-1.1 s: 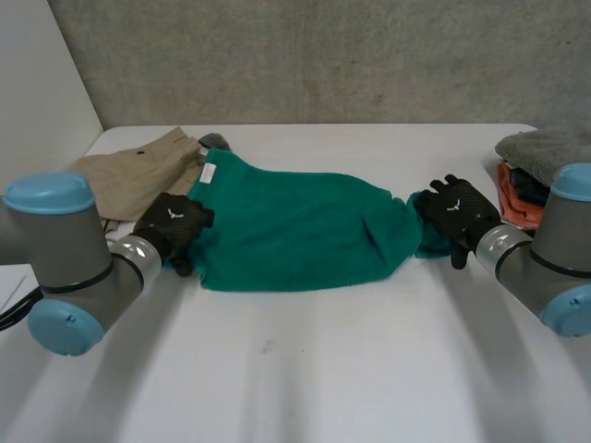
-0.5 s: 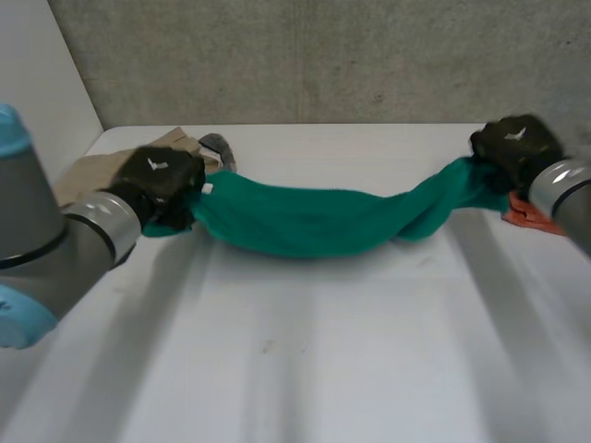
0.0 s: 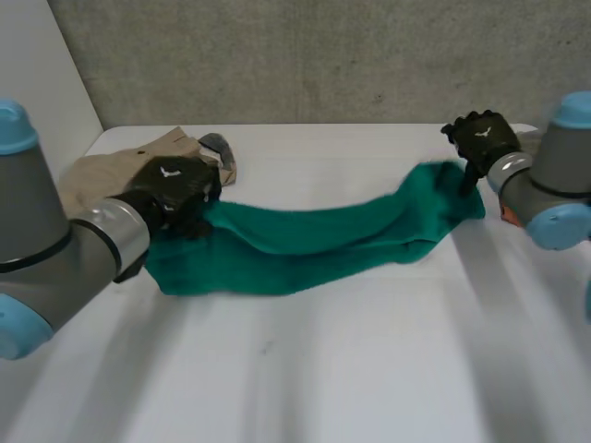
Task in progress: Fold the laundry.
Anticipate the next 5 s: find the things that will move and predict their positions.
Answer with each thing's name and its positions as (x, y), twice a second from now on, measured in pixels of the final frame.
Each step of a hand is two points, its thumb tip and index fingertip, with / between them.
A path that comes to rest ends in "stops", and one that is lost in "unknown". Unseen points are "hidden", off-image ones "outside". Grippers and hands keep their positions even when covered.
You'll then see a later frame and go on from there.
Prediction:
green towel: (312, 240) (310, 229) (289, 230) (295, 209) (298, 199) (291, 227) (301, 263) (312, 299) (328, 200) (332, 87) (328, 199)
left robot hand: (205, 230)/(211, 201) (226, 208)/(233, 178) (206, 196)/(215, 164) (181, 214)/(190, 187) (166, 241)/(177, 213) (187, 303)/(212, 251) (150, 332)/(183, 286) (113, 360)/(153, 322) (113, 330)/(154, 294) outside (154, 210)/(169, 187)
right robot hand: (464, 194)/(444, 130) (418, 242)/(397, 178) (419, 199)/(407, 171) (448, 206)/(439, 184) (469, 216)/(461, 200) (456, 244)/(450, 228) (500, 295)/(479, 279) (543, 347)/(508, 330) (554, 350)/(513, 333) outside (515, 224)/(497, 207)

